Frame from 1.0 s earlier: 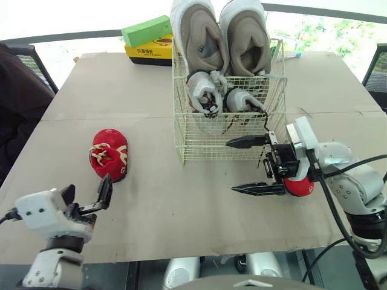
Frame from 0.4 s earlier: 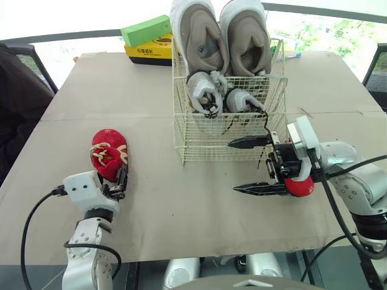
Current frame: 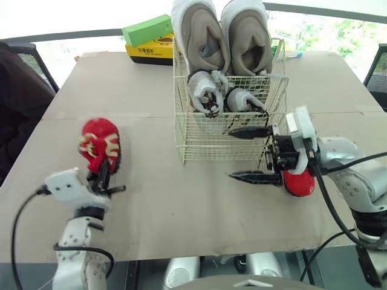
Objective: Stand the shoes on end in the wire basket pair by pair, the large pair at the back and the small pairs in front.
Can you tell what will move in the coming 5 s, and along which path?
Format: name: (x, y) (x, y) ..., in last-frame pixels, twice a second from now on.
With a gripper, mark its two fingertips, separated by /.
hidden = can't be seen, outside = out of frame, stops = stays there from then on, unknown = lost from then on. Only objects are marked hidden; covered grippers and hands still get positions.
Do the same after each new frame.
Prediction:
red child's shoe: (100, 147) (175, 126) (200, 144) (206, 141) (201, 129) (188, 109) (180, 101) (194, 121) (197, 125) (197, 126) (191, 126)
left gripper: (100, 162)/(106, 159) (144, 135)/(152, 148) (175, 134)/(173, 147) (160, 87)/(171, 126) (179, 118)/(186, 134) (181, 123)/(185, 126) (170, 111)/(173, 117) (179, 119)/(181, 129) (185, 106)/(183, 122) (207, 140)/(211, 165) (218, 165)/(226, 195)
right gripper: (227, 133)/(228, 175) (236, 61)/(231, 116) (216, 112)/(220, 145) (225, 123)/(220, 137) (223, 118)/(217, 129) (233, 116)/(225, 133) (254, 123)/(244, 152) (269, 135)/(258, 165) (287, 141)/(275, 167) (311, 146)/(296, 162) (315, 149)/(304, 157)

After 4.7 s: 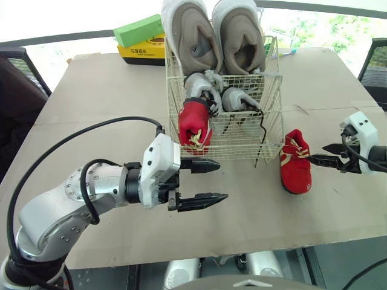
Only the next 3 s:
red child's shoe: (195, 126) (189, 127) (185, 127) stops
red child's shoe: (296, 163) (296, 163) (301, 161) (297, 134) (271, 100) (249, 101) (244, 127)
left gripper: (221, 166)/(229, 196) (217, 164)/(224, 194) (215, 163)/(223, 192) (216, 161)/(224, 188) (209, 158)/(217, 182) (190, 155)/(199, 176) (192, 159)/(202, 180)
right gripper: (322, 147)/(306, 158) (310, 150)/(302, 157) (309, 150)/(305, 154) (309, 127)/(306, 130) (288, 99)/(285, 103) (264, 106)/(260, 111) (261, 138)/(253, 147)

